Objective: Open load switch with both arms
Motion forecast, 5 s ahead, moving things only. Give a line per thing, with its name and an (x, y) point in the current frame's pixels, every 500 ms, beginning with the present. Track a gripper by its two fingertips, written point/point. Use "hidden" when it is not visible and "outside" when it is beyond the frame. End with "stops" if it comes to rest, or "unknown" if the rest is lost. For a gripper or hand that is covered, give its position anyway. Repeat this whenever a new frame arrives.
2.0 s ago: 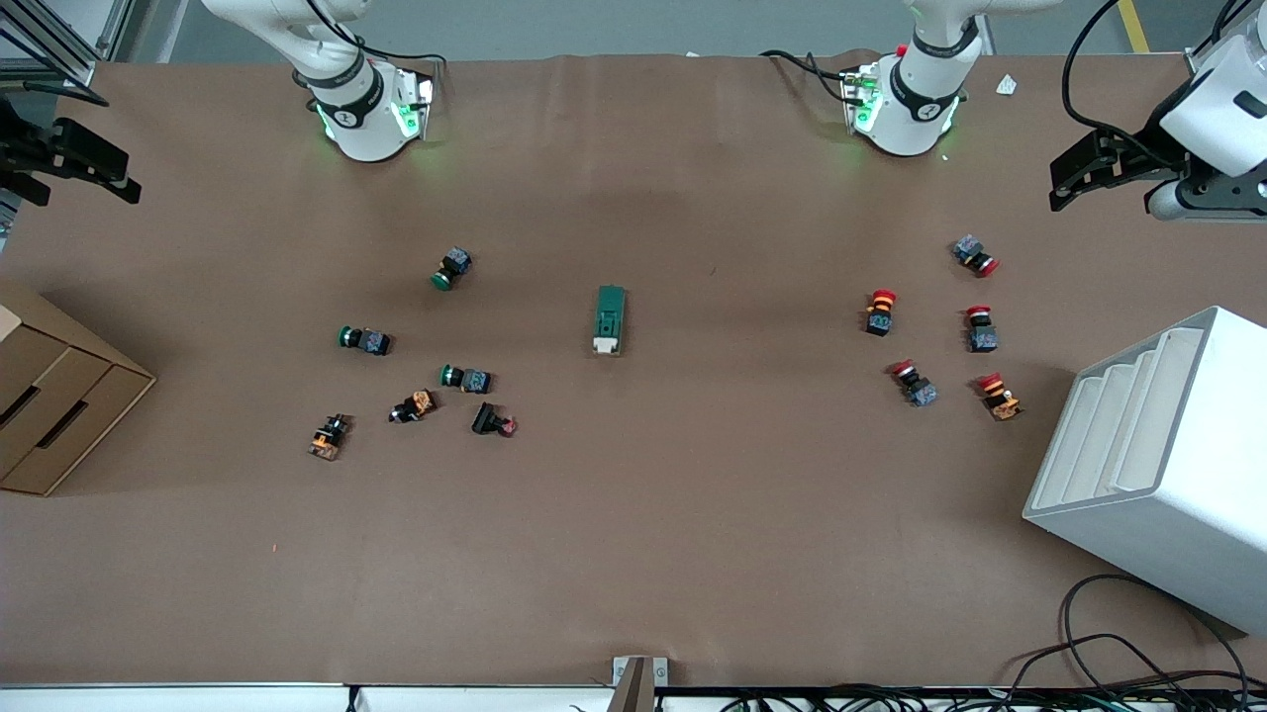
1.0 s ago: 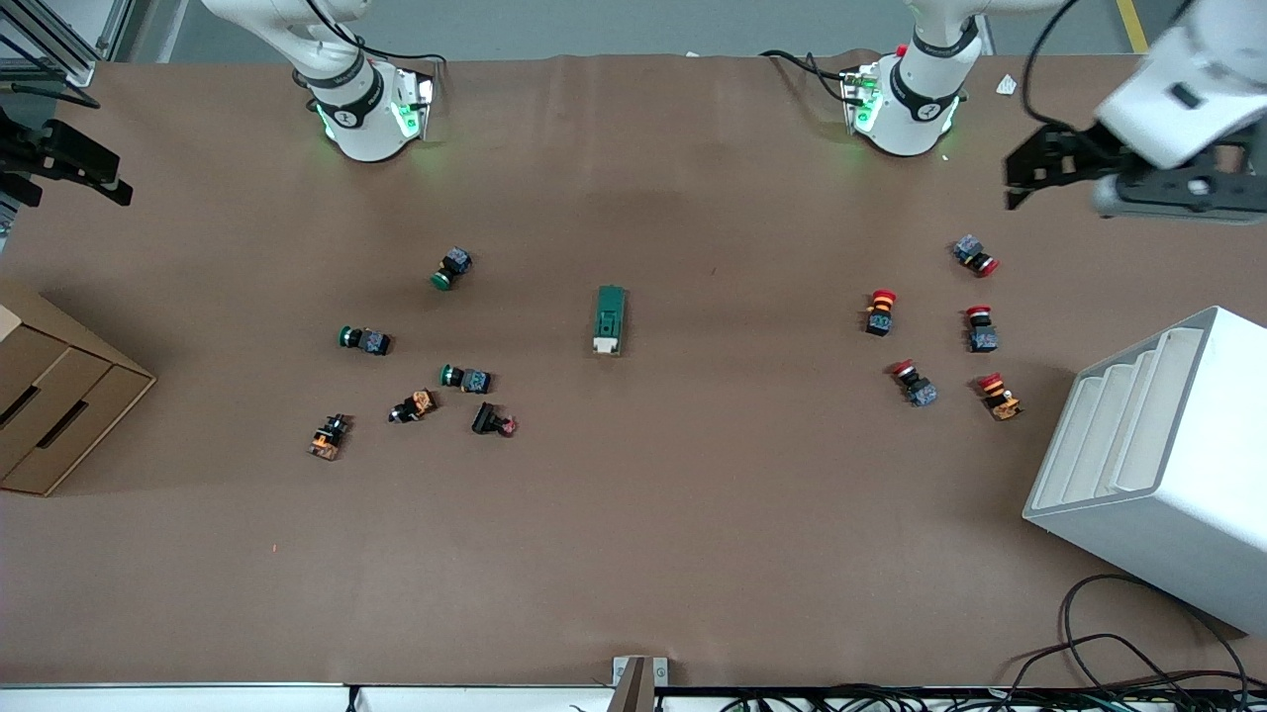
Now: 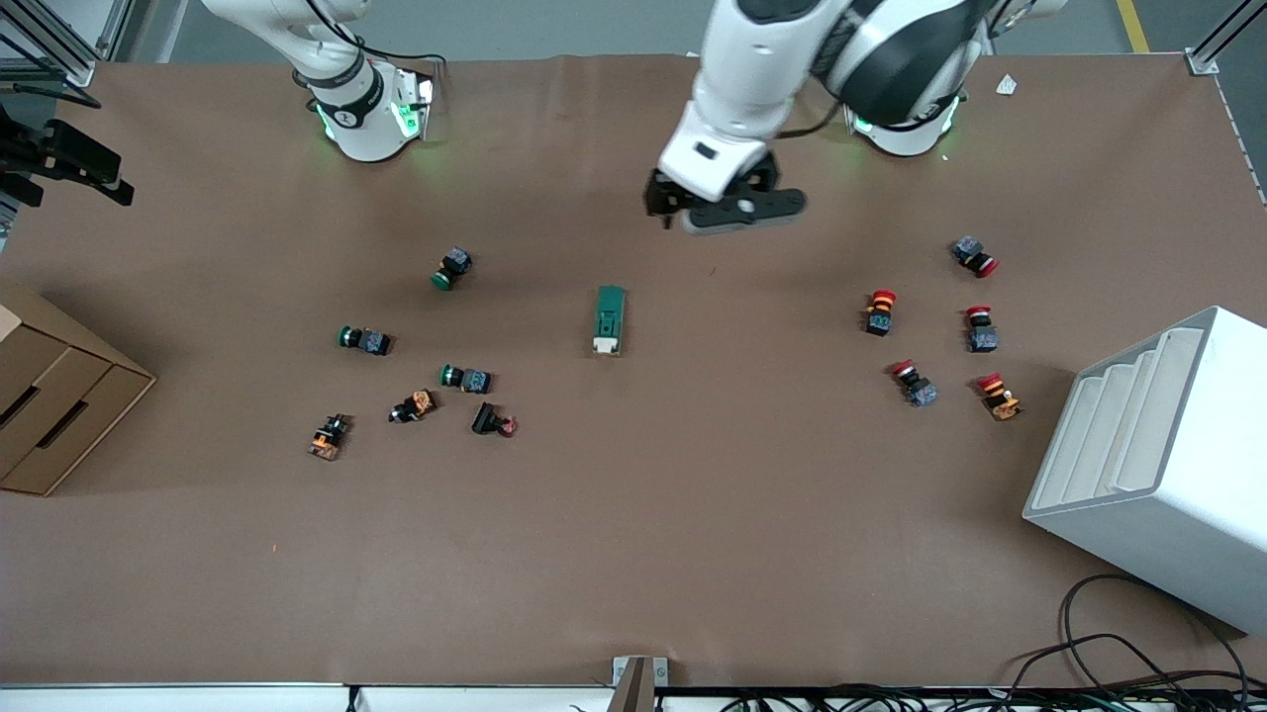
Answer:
robot's left gripper: (668, 223)/(734, 213) (607, 227)/(665, 213) (584, 245)/(635, 232) (574, 255)/(622, 248) (593, 273)/(640, 271) (596, 286)/(643, 287) stops
robot's right gripper: (44, 199)/(128, 198) (52, 208)/(135, 207) (103, 272)/(175, 273) (149, 284)/(218, 296) (306, 290)/(364, 323) (465, 302)/(504, 347) (551, 313)/(574, 361) (577, 330)/(592, 380) (593, 318)/(608, 366) (588, 295)/(605, 343) (591, 268)/(609, 317)

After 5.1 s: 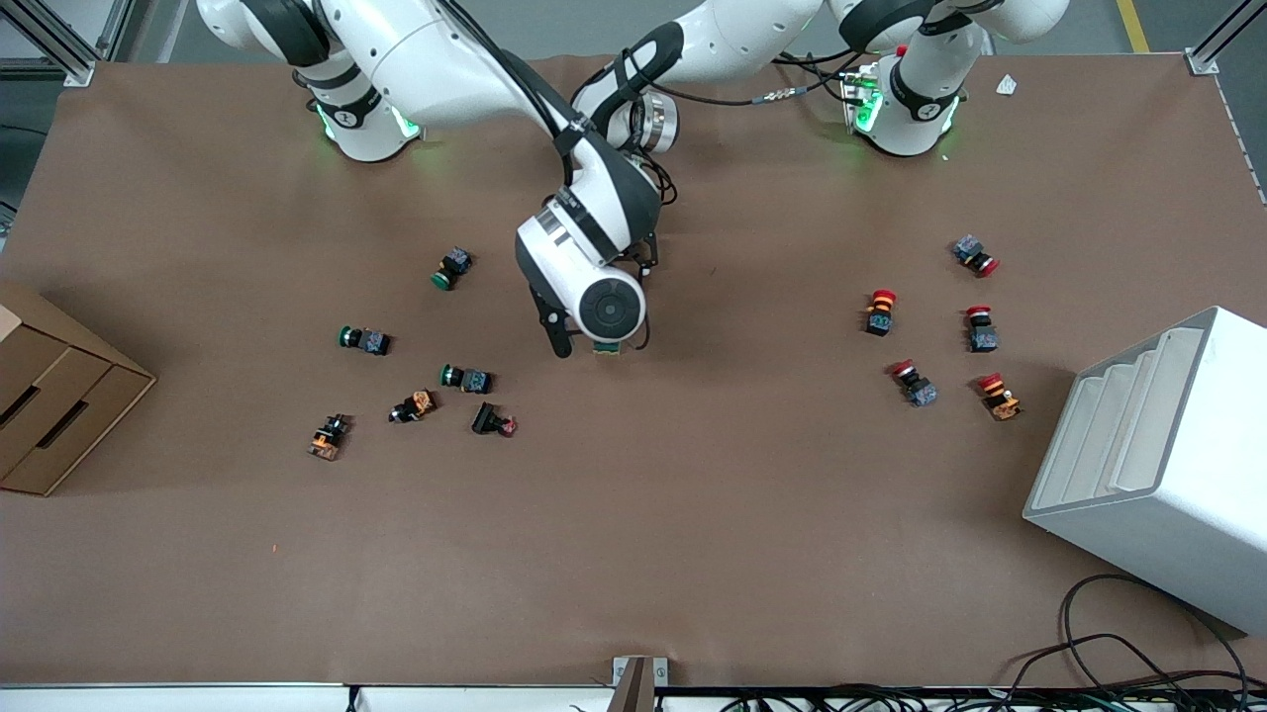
robot's left gripper: (592, 291)/(639, 292) (592, 291)/(639, 292) (592, 291)/(639, 292) (592, 291)/(639, 292) (592, 291)/(638, 292) (591, 291)/(638, 292) (590, 291)/(637, 292) (576, 289)/(623, 288) (571, 284)/(618, 277) (559, 270)/(610, 260) (578, 265)/(637, 253)
robot's right gripper: (592, 263)/(611, 312) (591, 253)/(610, 301) (588, 251)/(606, 298) (588, 250)/(607, 298) (590, 251)/(608, 298) (561, 278)/(588, 323) (449, 318)/(499, 354) (300, 348)/(364, 367) (171, 361)/(241, 365) (112, 352)/(188, 359) (75, 350)/(152, 360)

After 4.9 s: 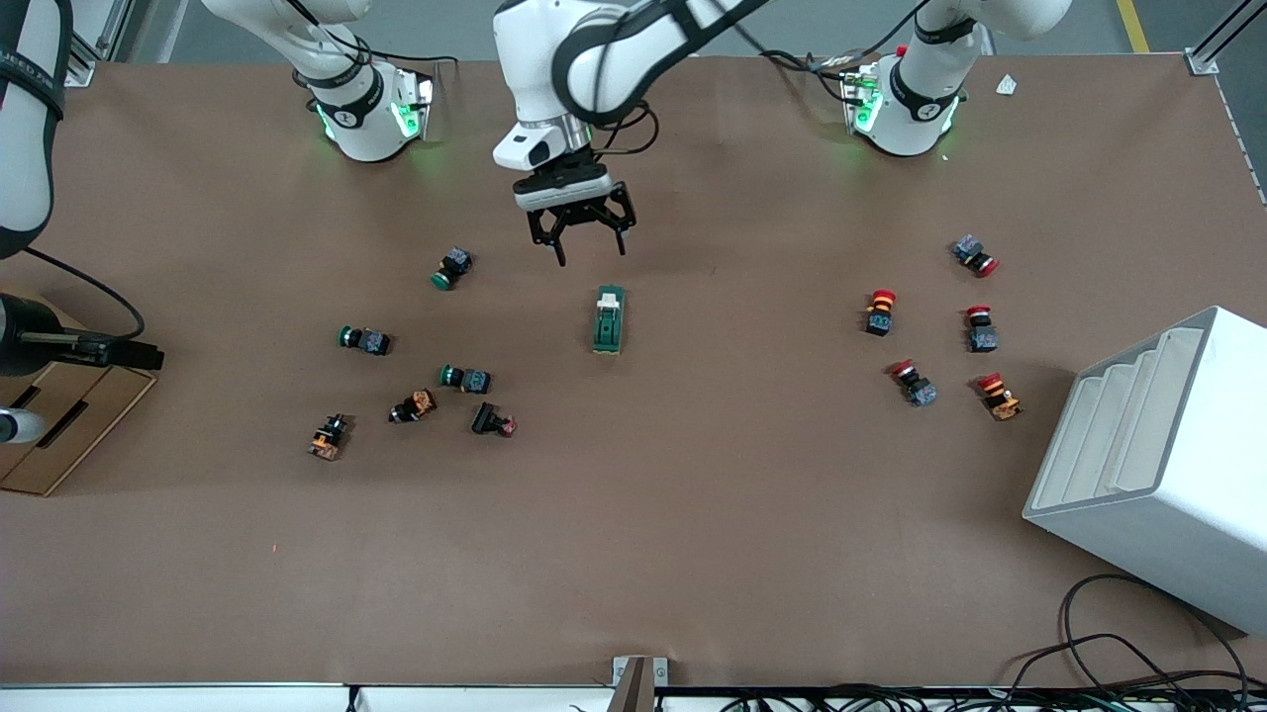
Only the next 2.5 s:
robot's left gripper: (566, 265)/(622, 254) (655, 272)/(727, 260) (845, 298)/(929, 287) (1012, 296)/(1097, 289) (1050, 251)/(1140, 243) (1061, 215)/(1148, 212)
robot's right gripper: (80, 350)/(156, 360) (67, 345)/(145, 356) (66, 318)/(144, 327) (63, 288)/(143, 297) (71, 252)/(152, 260) (63, 227)/(144, 235)

